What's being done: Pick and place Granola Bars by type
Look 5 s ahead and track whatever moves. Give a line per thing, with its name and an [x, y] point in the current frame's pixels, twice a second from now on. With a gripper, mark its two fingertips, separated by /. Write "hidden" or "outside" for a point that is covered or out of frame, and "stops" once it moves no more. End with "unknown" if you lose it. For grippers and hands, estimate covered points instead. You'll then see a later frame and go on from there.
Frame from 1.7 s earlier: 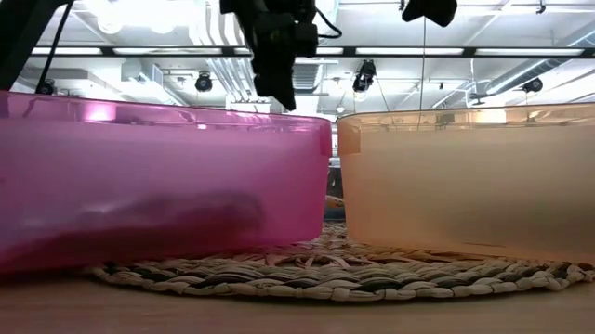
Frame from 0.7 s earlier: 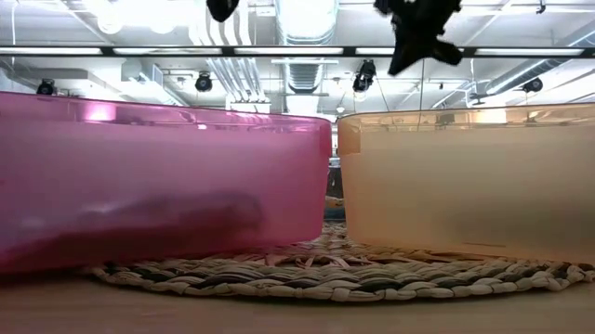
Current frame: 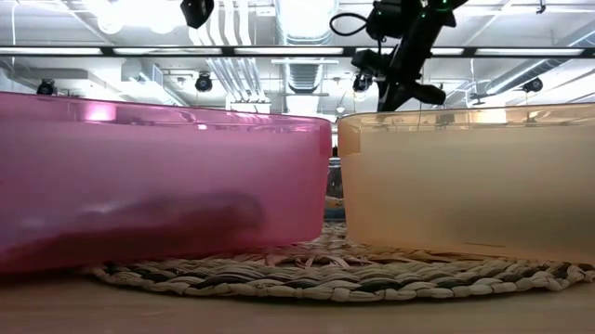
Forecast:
robot's left gripper: outside outside outside outside outside outside outside outside stops
robot's right gripper: [380, 120]/[381, 120] [380, 119]/[380, 120] [371, 109]/[375, 111] [372, 111]/[391, 118] [381, 128]/[406, 136] [391, 175]/[417, 177] [394, 196]/[418, 195] [391, 212]/[415, 211] [398, 213]/[410, 212] [396, 178]/[400, 178] [401, 97]/[403, 98]

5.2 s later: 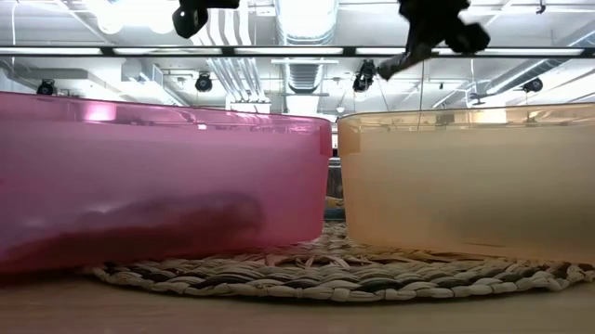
dark brown and white wrapped granola bar: [405, 60] [420, 36] [492, 47] hidden hidden hidden hidden hidden hidden hidden hidden
robot's left gripper: [237, 2]/[237, 2] [237, 2]/[237, 2] [237, 2]/[237, 2] [237, 1]/[237, 1] [237, 1]/[237, 1] [237, 8]/[237, 1] [226, 66]/[235, 51] [213, 122]/[225, 114] [213, 155]/[227, 152] [209, 187]/[223, 188] [211, 198]/[227, 199]
robot's right gripper: [407, 63]/[409, 66] [425, 35]/[427, 38] [502, 36]/[504, 41] [567, 49]/[568, 57] [560, 46]/[565, 70] [481, 5]/[487, 31] [457, 12]/[466, 35] [454, 18]/[461, 40] [454, 24]/[462, 44] stops

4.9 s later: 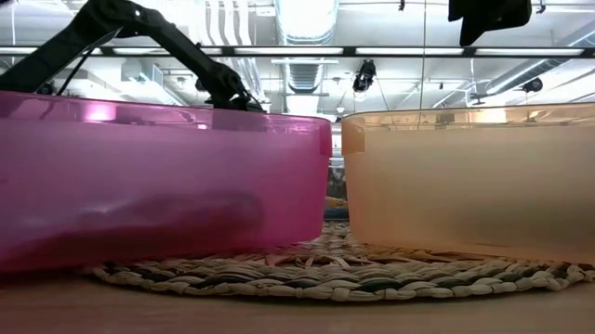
robot's left gripper: [212, 196]/[227, 197] [213, 206]/[229, 207] [213, 212]/[229, 213] [216, 212]/[222, 213] [216, 211]/[221, 211] [216, 205]/[220, 205] [214, 192]/[216, 192] [252, 135]/[255, 134] [305, 80]/[308, 77] [318, 68]/[320, 64] [328, 95]/[330, 92]
robot's right gripper: [453, 24]/[463, 44] [459, 28]/[469, 47] [459, 28]/[469, 47] [456, 29]/[466, 48] [456, 29]/[466, 48] [456, 30]/[465, 48] [455, 30]/[465, 48] [457, 21]/[466, 40] outside/[472, 17] outside/[473, 14] outside/[474, 12]

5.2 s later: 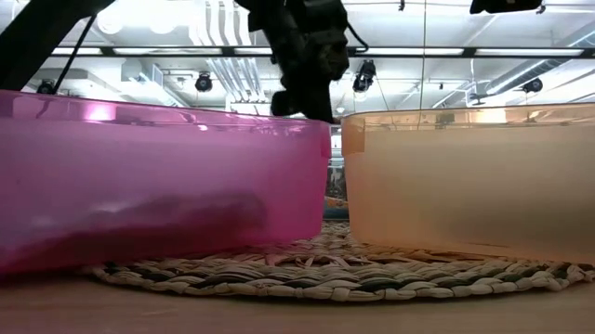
robot's left gripper: [327, 110]/[329, 107] [329, 112]/[331, 109] [328, 115]/[333, 106] [323, 119]/[331, 108] [314, 103]/[315, 103] [297, 65]/[297, 65] [284, 63]/[284, 63] [265, 109]/[265, 109] [234, 149]/[234, 149] [227, 169]/[228, 169] [221, 175]/[239, 166]
robot's right gripper: outside/[473, 11] outside/[473, 11] outside/[473, 10] outside/[473, 10] outside/[470, 9] [464, 2]/[467, 11] outside outside outside outside outside

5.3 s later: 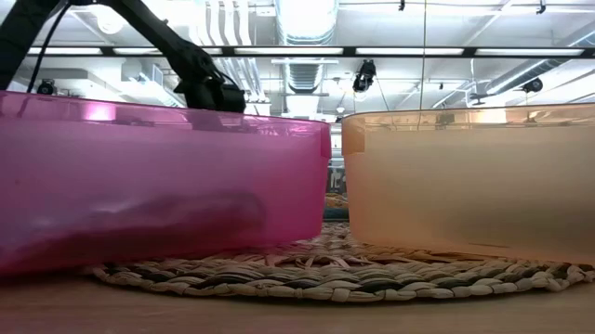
robot's left gripper: [209, 184]/[233, 175] [211, 189]/[236, 183] [211, 206]/[237, 202] [211, 213]/[233, 212] [217, 213]/[225, 212] [218, 205]/[225, 204] [235, 152]/[241, 151] [277, 60]/[282, 54] outside outside outside

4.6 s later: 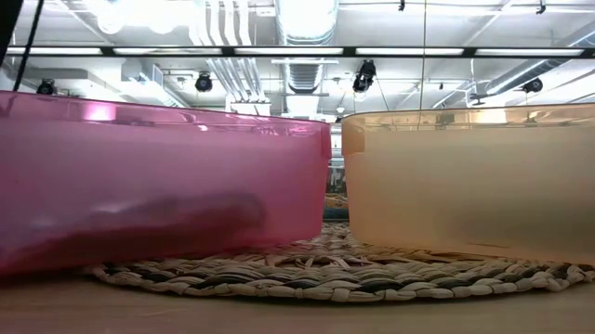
dark blue wrapped granola bar: hidden hidden [456, 19] [439, 35] [435, 40] [455, 36] [443, 191] [409, 214] stops
robot's left gripper: outside outside outside [431, 14]/outside [426, 23]/[437, 7] [434, 19]/[446, 1] [435, 21]/outside [439, 9]/outside outside outside outside

